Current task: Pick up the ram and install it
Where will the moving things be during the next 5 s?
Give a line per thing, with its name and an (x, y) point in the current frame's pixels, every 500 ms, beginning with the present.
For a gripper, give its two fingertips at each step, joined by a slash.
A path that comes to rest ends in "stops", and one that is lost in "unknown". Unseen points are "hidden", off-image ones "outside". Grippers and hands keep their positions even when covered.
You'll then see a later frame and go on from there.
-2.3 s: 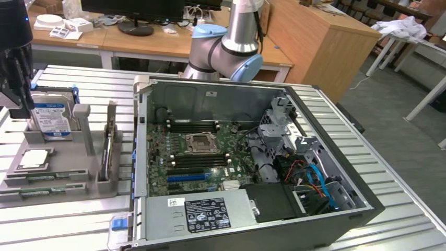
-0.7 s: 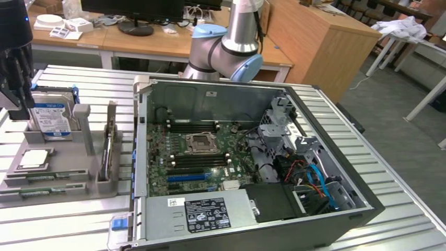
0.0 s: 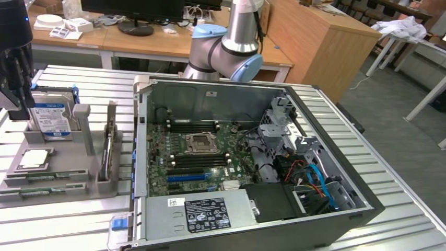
gripper: (28, 107)/(23, 118) (28, 106)/(22, 118) (28, 105)/(22, 119) (28, 105)/(22, 119) (28, 106)/(22, 118) (28, 107)/(23, 118) (29, 110)/(24, 121) (30, 114)/(26, 125) (32, 118)/(28, 129) (34, 122)/(29, 133) (35, 126)/(31, 136)

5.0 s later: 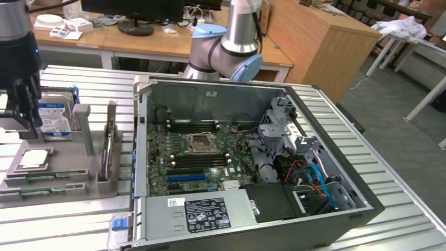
gripper: (35, 126)/(31, 136) (36, 130)/(32, 140) (38, 133)/(34, 144) (39, 137)/(35, 147) (41, 140)/(37, 151) (42, 144)/(38, 154) (43, 147)/(40, 157) (44, 150)/(41, 161) (45, 152)/(42, 162) stops

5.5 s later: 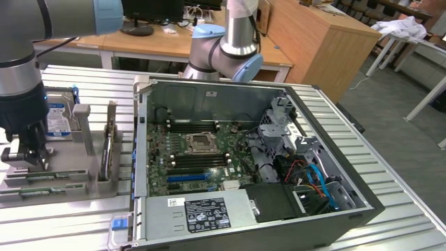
gripper: (42, 158)/(38, 170) (40, 162)/(37, 173) (40, 162)/(36, 174) (40, 163)/(36, 175) (39, 163)/(36, 175) (40, 165)/(36, 177) (41, 167)/(37, 179) (41, 169)/(38, 181) (42, 171)/(38, 182) (43, 173)/(39, 185) (44, 175)/(40, 187)

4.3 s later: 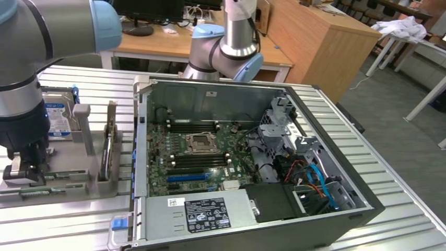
gripper: (42, 172)/(39, 184) (43, 174)/(40, 186) (44, 176)/(41, 188) (45, 178)/(42, 190) (46, 180)/(42, 191) (46, 181)/(43, 192) (46, 181)/(43, 192) (48, 181)/(45, 192) (51, 181)/(48, 192) (54, 180)/(51, 192) (56, 180)/(53, 192)

